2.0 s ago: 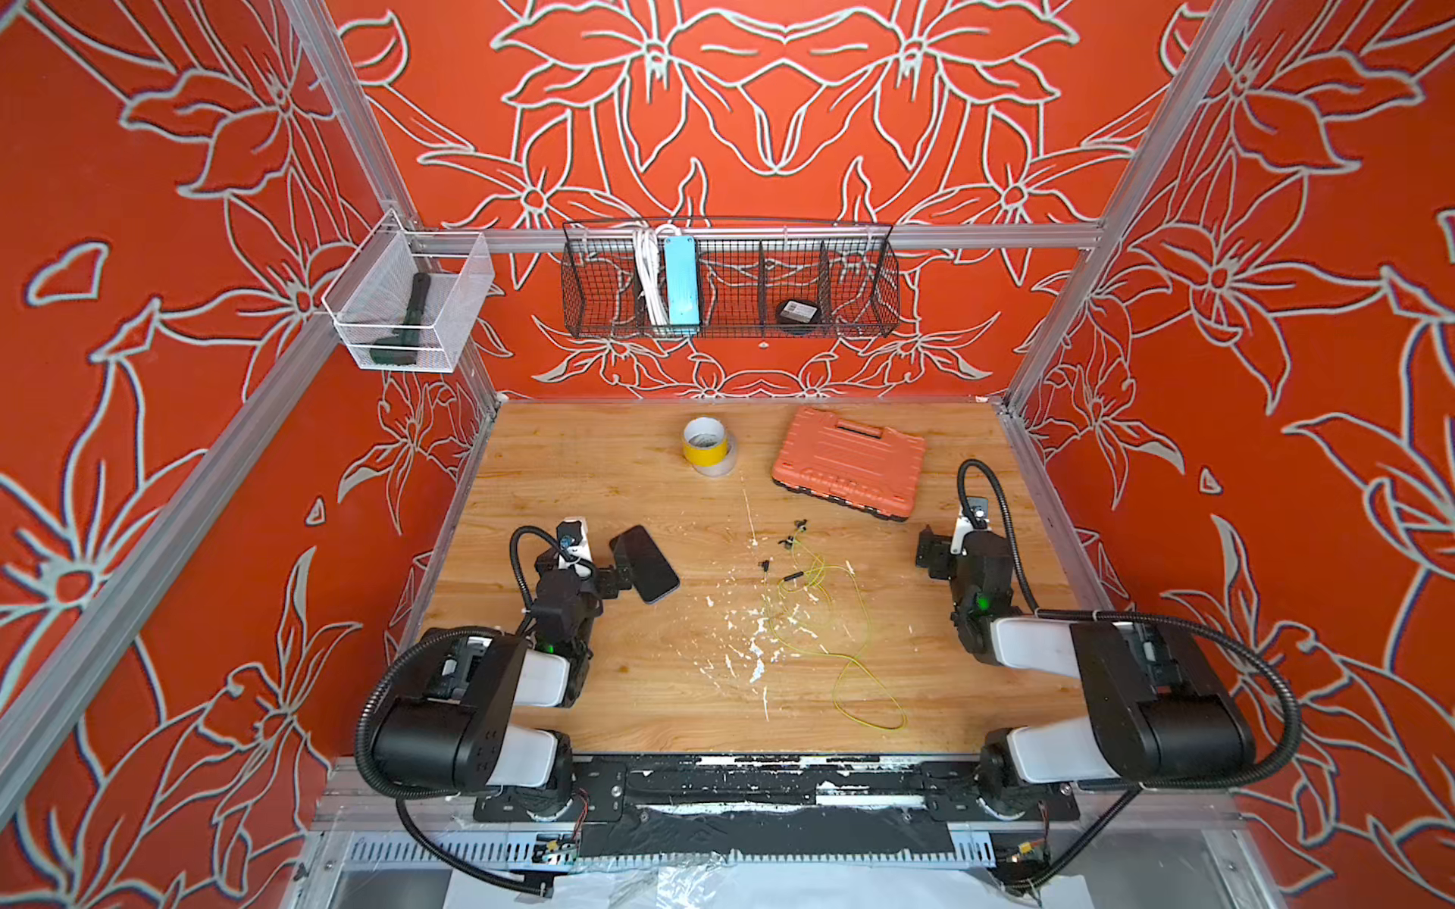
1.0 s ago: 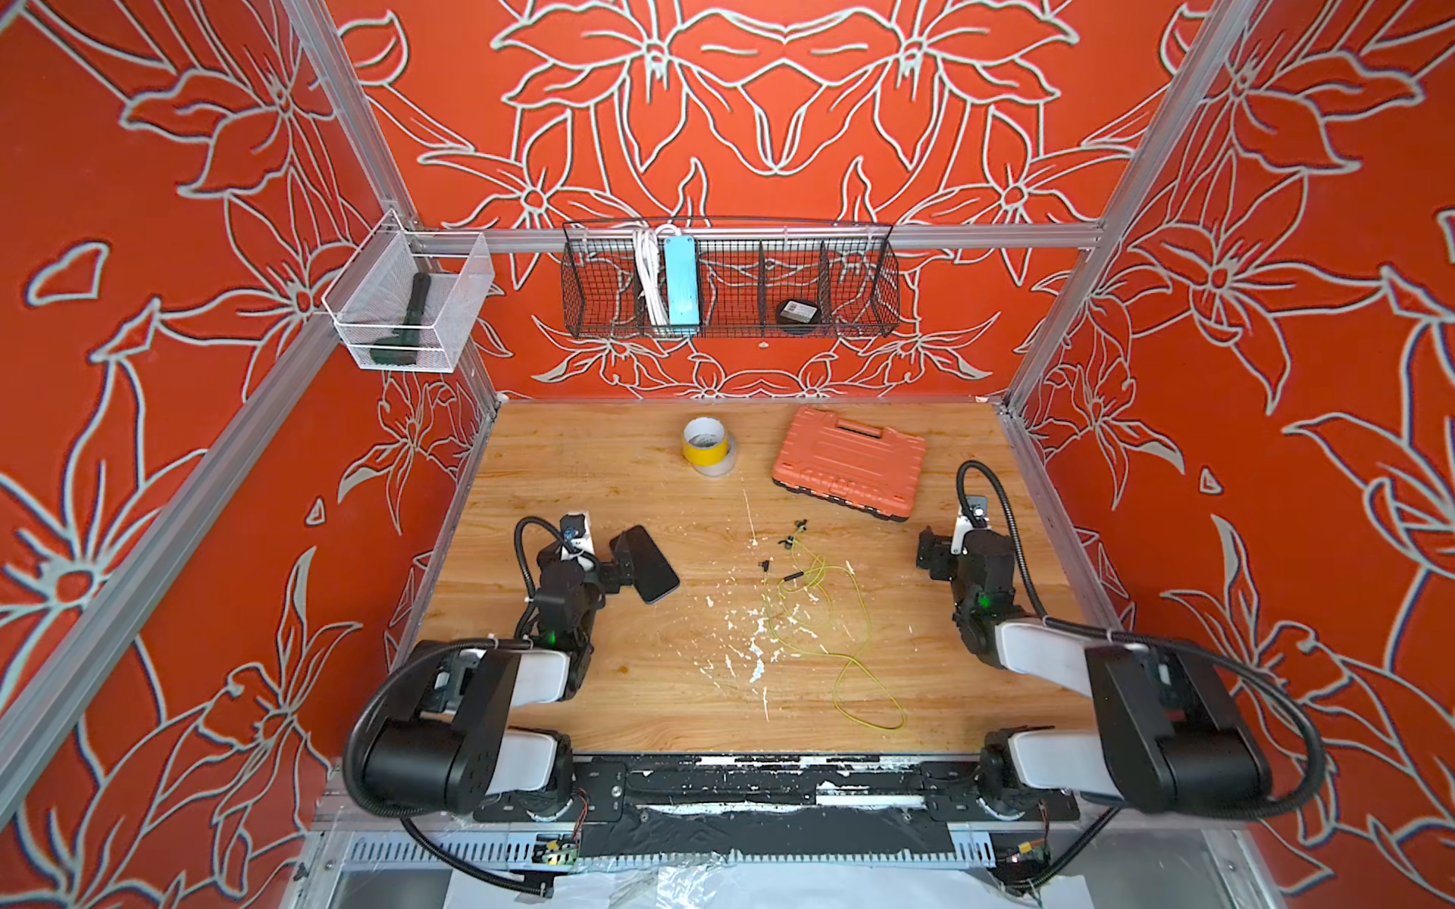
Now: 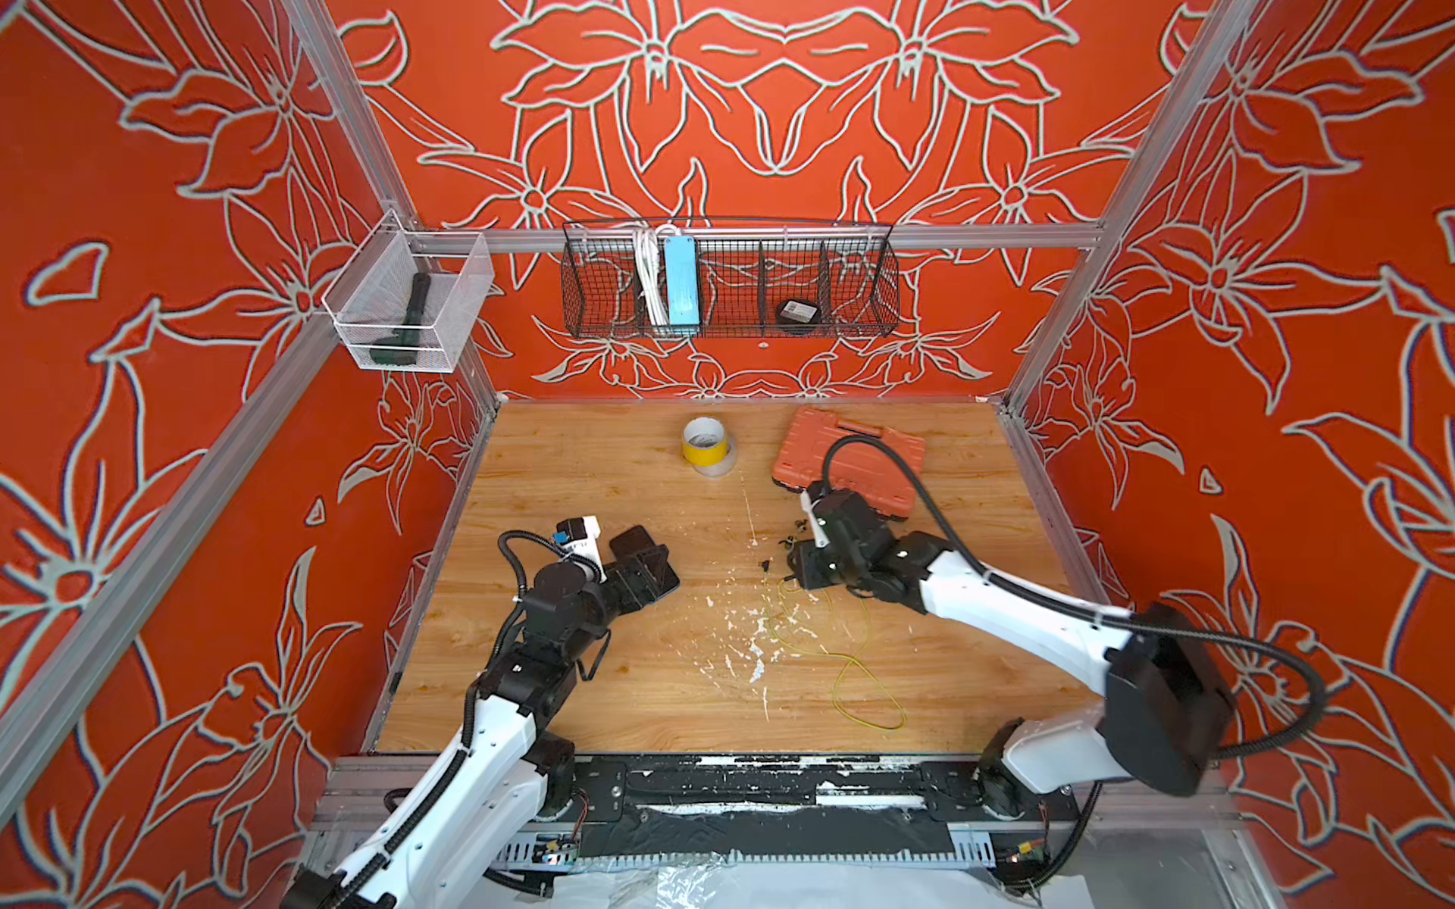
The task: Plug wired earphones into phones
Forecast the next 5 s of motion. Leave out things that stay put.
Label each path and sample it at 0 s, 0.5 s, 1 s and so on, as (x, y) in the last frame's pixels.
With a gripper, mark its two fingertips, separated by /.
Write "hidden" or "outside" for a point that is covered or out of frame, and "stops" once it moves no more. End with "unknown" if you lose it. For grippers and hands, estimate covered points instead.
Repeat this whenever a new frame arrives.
robot's left gripper: (632, 560)/(665, 549) (628, 577)/(660, 566) (631, 578)/(662, 567) (632, 576)/(662, 565) (634, 577)/(663, 566) (675, 583)/(699, 582) (772, 606)/(786, 627) (804, 575)/(816, 588) (824, 572)/(825, 574) (832, 591)/(833, 593) (832, 594)/(833, 596)
robot's right gripper: (788, 560)/(809, 556) (750, 563)/(771, 559) (755, 560)/(774, 560) (755, 563)/(769, 564) (756, 562)/(762, 563) (763, 560)/(767, 561) (784, 534)/(787, 533) (796, 538)/(798, 537) (803, 546)/(806, 544) (819, 564)/(827, 552) (817, 567)/(820, 563)

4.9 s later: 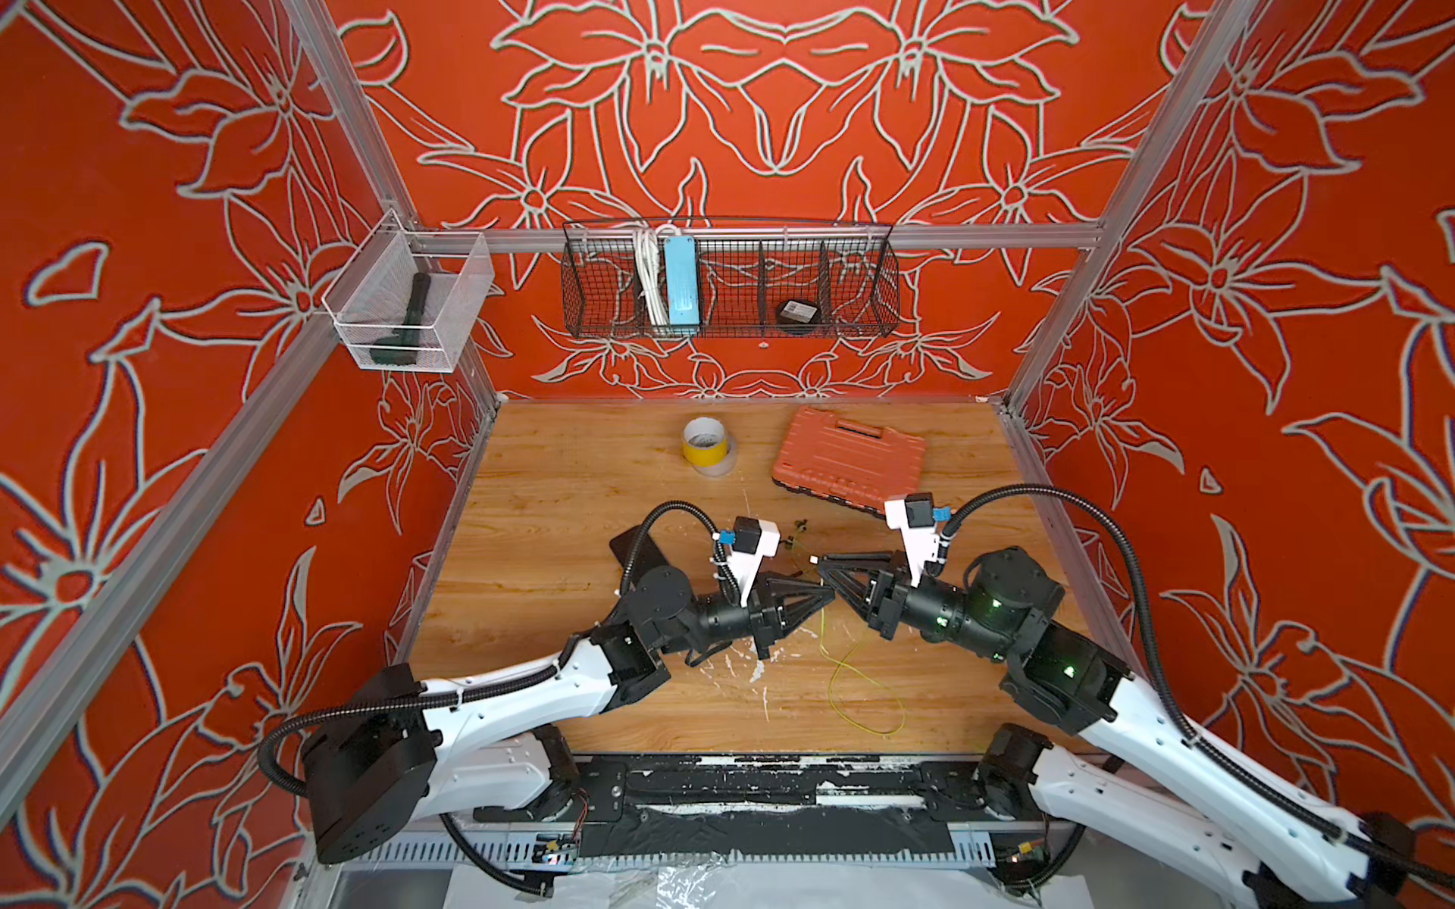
black smartphone: (643, 564) (643, 564) hidden (643, 564) (643, 564) (644, 564) (647, 567) (671, 570) stops
robot's left gripper: (832, 593)/(833, 595) (828, 592)/(833, 600) (705, 541)/(745, 537) (614, 610)/(659, 574) (624, 600)/(665, 565) (629, 592)/(669, 562) (635, 589)/(667, 566) (668, 592)/(694, 561) stops
robot's right gripper: (817, 568)/(821, 562) (818, 570)/(820, 568) (830, 566)/(832, 564) (814, 607)/(817, 605) (816, 613)/(818, 611) (816, 613)/(818, 611) (812, 616)/(815, 614) (777, 619)/(780, 618) (731, 601)/(733, 601) (714, 596)/(717, 595) (711, 593)/(714, 593)

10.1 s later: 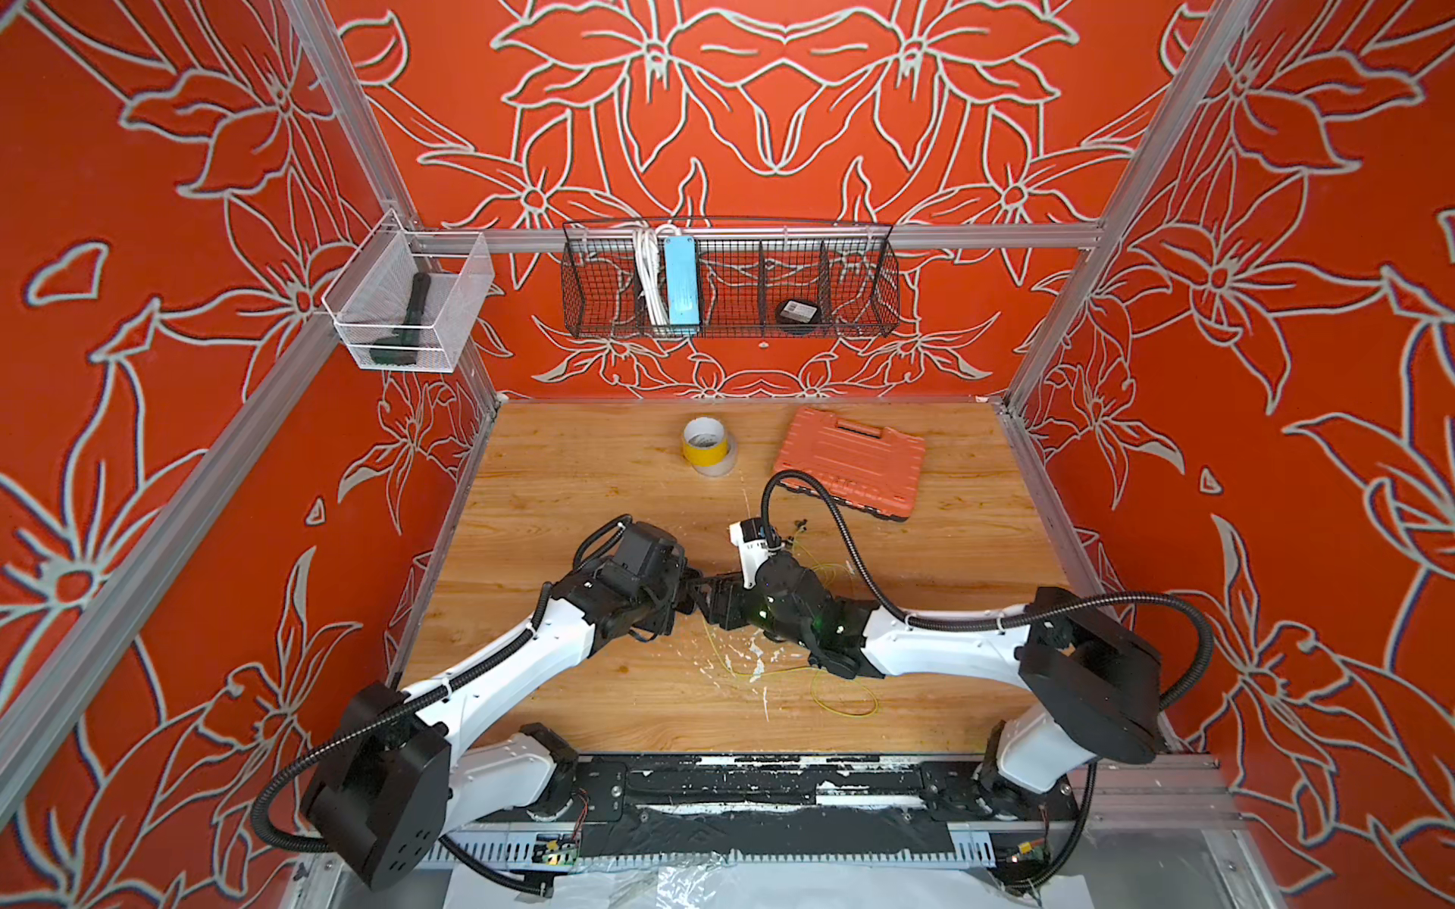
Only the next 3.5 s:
robot's left gripper: (671, 606)/(680, 565) (662, 609)/(675, 569) (657, 613)/(672, 575) (647, 604)/(672, 553) (576, 530)/(628, 503) (555, 546)/(611, 539) (569, 542)/(623, 541) (570, 540)/(624, 539)
robot's right gripper: (688, 584)/(715, 580) (772, 574)/(807, 570) (884, 569)/(928, 570) (904, 553)/(973, 554) (925, 525)/(990, 531) (934, 536)/(994, 541) (924, 532)/(981, 535) (926, 530)/(983, 534)

